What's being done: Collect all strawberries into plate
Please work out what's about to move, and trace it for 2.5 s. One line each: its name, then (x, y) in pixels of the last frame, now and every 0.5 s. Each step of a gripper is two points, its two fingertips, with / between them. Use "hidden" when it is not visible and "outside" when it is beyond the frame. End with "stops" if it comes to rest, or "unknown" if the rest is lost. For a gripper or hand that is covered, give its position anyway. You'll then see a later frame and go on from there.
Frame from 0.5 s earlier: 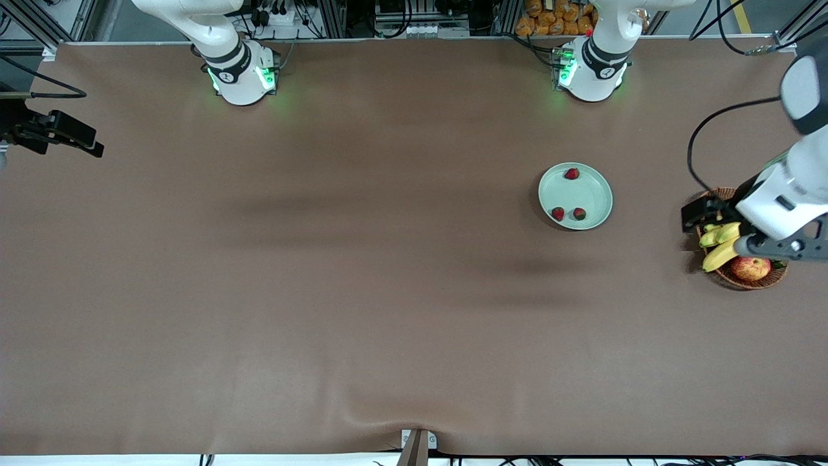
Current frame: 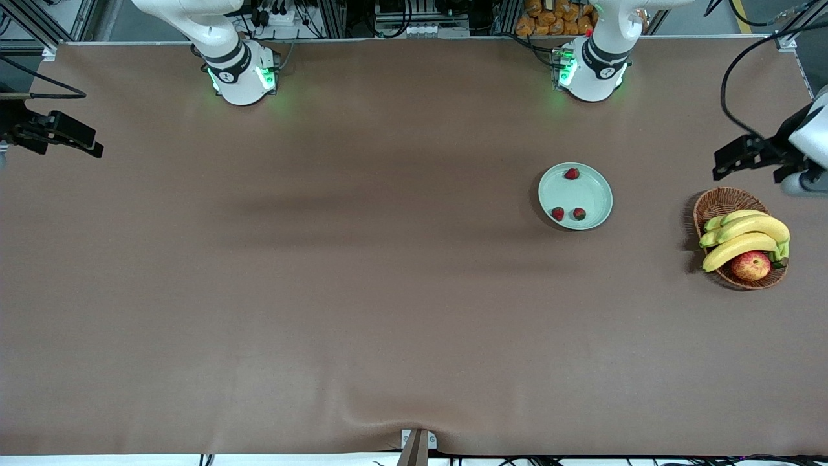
robot's left gripper: (716, 176)/(773, 177) (714, 193)/(770, 193) stops

